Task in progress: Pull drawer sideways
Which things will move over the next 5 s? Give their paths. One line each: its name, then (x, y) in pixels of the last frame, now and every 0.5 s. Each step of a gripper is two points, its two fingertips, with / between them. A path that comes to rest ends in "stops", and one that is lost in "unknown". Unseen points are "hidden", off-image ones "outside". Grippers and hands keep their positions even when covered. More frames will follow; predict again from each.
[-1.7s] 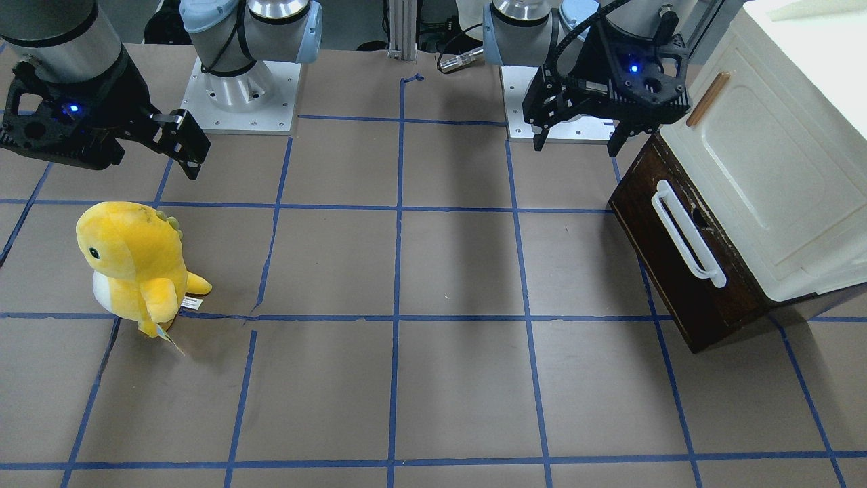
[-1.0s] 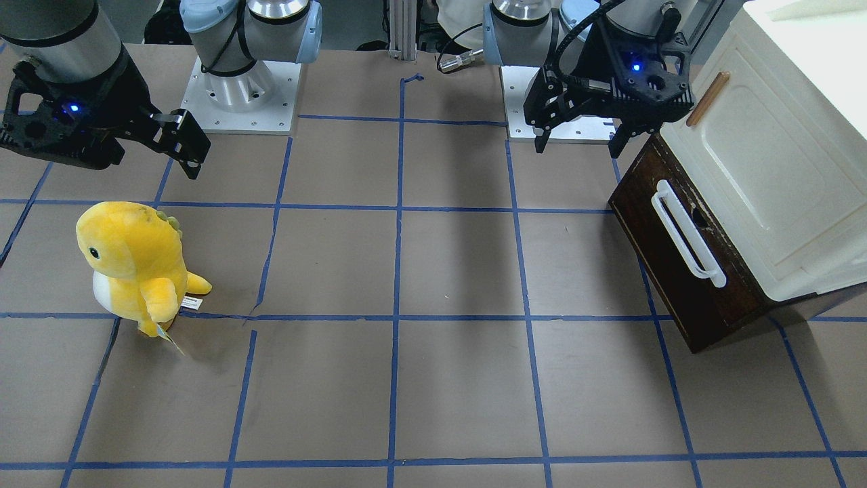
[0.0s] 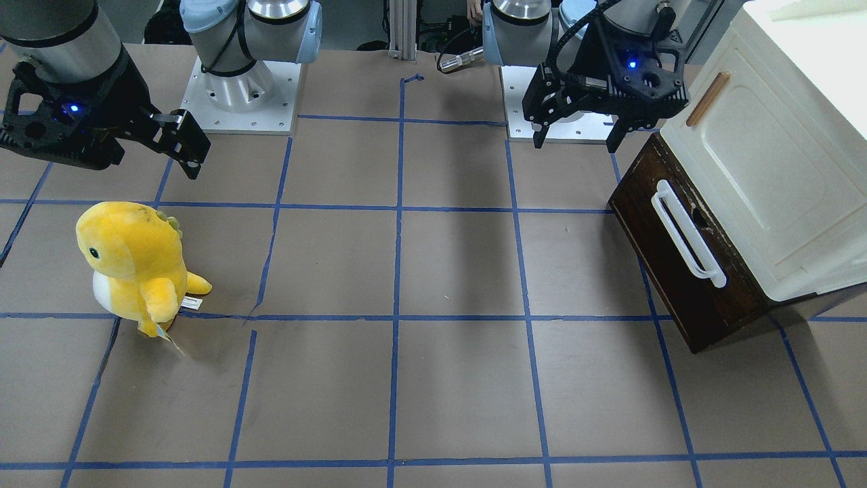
robot's left gripper: (606, 149)/(539, 146) (604, 149)/(538, 147) (589, 170)/(527, 170) (607, 189)/(553, 196) (646, 198)/(600, 205) (659, 216)/(622, 224) (675, 232)/(639, 241) (682, 237)/(649, 247) (696, 234)/(662, 242) (695, 234)/(675, 239) (695, 232)/(680, 236)

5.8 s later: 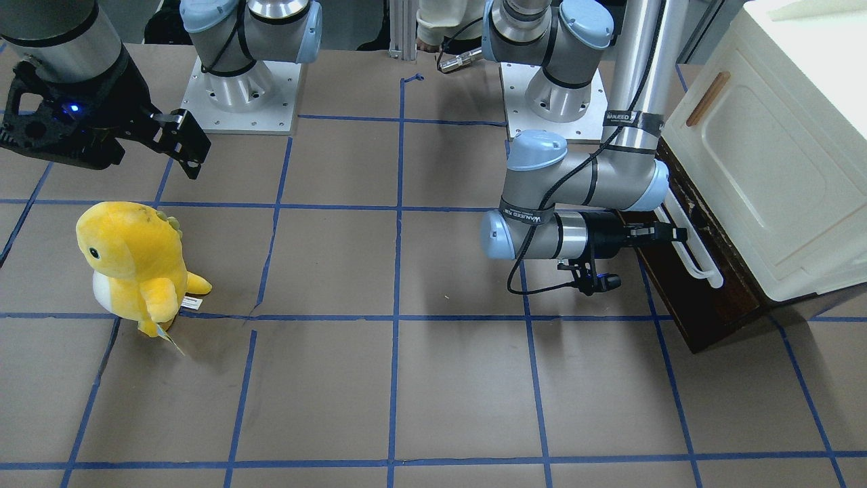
dark brown drawer with white handle: (732, 232) (723, 234) (714, 237) (705, 237) (699, 238) (699, 240) (698, 242) (695, 242) stops
robot's left gripper: (687, 234)/(677, 236) (678, 237)/(668, 239) (668, 240)/(659, 242) (657, 241)/(648, 242) (649, 241)/(641, 242) (648, 244)/(640, 245) (651, 246)/(643, 247) (647, 246)/(639, 246) (641, 247)/(633, 247) stops

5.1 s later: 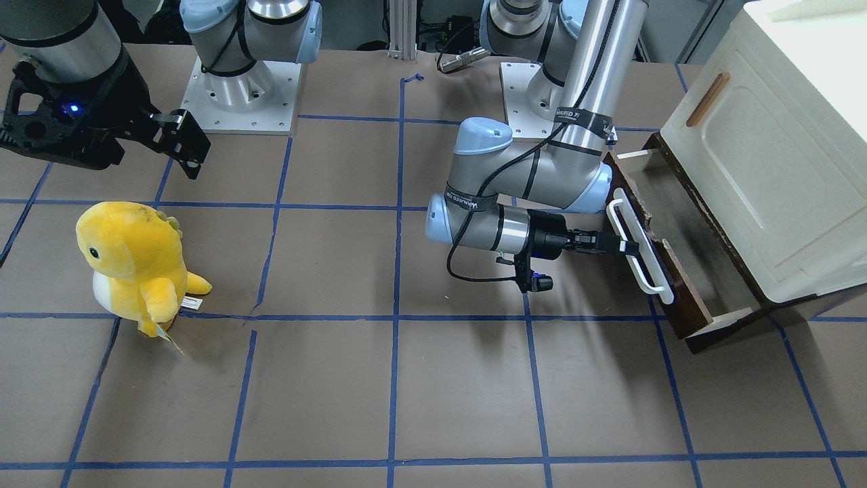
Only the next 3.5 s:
robot's left gripper: (640, 249)/(632, 250) (640, 253)/(632, 253) (637, 253)/(629, 253) (633, 254)/(625, 254) (627, 244)/(599, 249) (590, 207)/(540, 222) (579, 146)/(515, 157) (590, 121)/(527, 123)

